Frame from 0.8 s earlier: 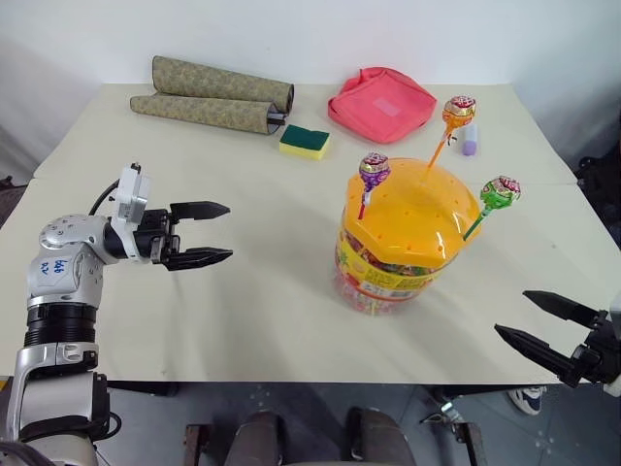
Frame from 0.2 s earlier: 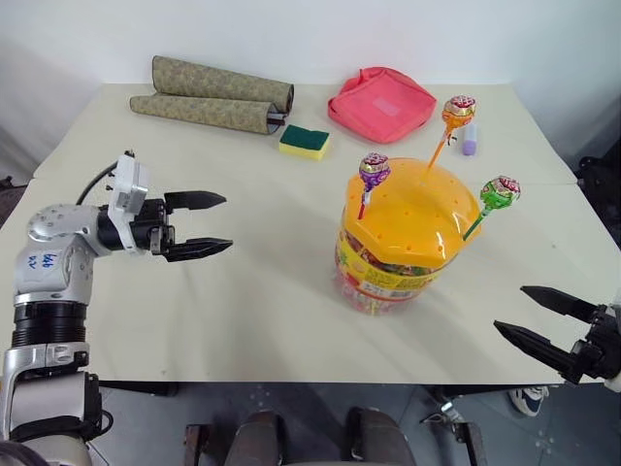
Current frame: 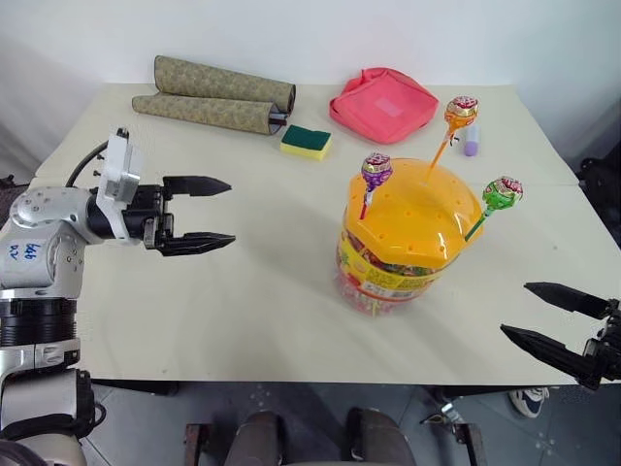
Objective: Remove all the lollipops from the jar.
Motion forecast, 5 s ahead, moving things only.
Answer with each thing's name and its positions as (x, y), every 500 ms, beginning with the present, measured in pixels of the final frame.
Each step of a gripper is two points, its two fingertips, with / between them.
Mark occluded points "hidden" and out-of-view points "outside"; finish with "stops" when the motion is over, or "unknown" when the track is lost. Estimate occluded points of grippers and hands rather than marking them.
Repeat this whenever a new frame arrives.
purple lollipop: (374, 180) (374, 180) (374, 180) (377, 179) (339, 194) (271, 220) (203, 247) stops
left gripper: (232, 186)/(236, 238) (322, 169)/(308, 232) (376, 166)/(356, 228) (389, 178)/(380, 207) (347, 199)/(346, 207) (276, 223)/(277, 229) (205, 247)/(208, 251) (230, 217)/(229, 238) (261, 181)/(256, 221) (286, 154)/(277, 210) (289, 164)/(276, 222)
right gripper: (524, 285)/(500, 326) (524, 265)/(499, 311) (547, 249)/(517, 302) (568, 246)/(534, 302) (568, 246)/(534, 300) (561, 242)/(531, 293) (553, 239)/(527, 286) (548, 228)/(517, 276) (544, 216)/(509, 266) (529, 200)/(493, 251) (486, 189)/(466, 223)

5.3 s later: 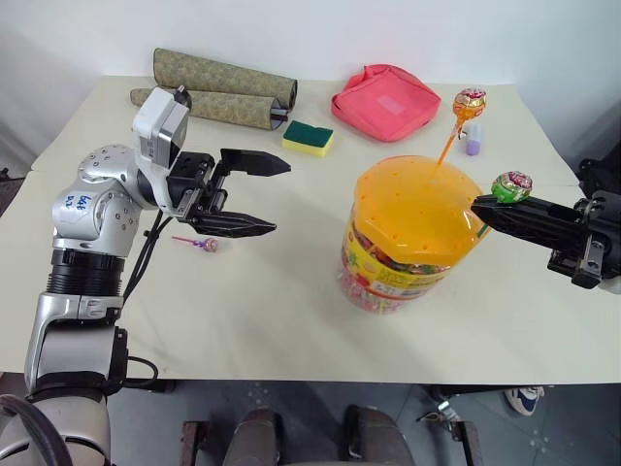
green lollipop: (506, 197) (568, 139) (598, 225) (544, 265) (482, 243) (481, 241) stops
orange lollipop: (462, 118) (462, 118) (462, 118) (462, 118) (462, 118) (462, 118) (462, 118) (461, 114) (454, 92) (555, 19) (577, 161)
left gripper: (291, 168)/(277, 227) (277, 176)/(267, 232) (248, 175)/(242, 229) (223, 160)/(219, 216) (229, 164)/(225, 222) (235, 159)/(230, 218) (236, 159)/(231, 218) (234, 160)/(230, 220) (236, 154)/(231, 215) stops
right gripper: (475, 199)/(471, 207) (532, 140)/(526, 147) (581, 223)/(577, 227) (548, 268)/(537, 271) (559, 245)/(520, 250) (545, 156)/(510, 176) (452, 137)/(433, 159) (434, 126)/(423, 145) (428, 104)/(422, 111) (529, 22)/(524, 29) (556, 169)/(552, 173)

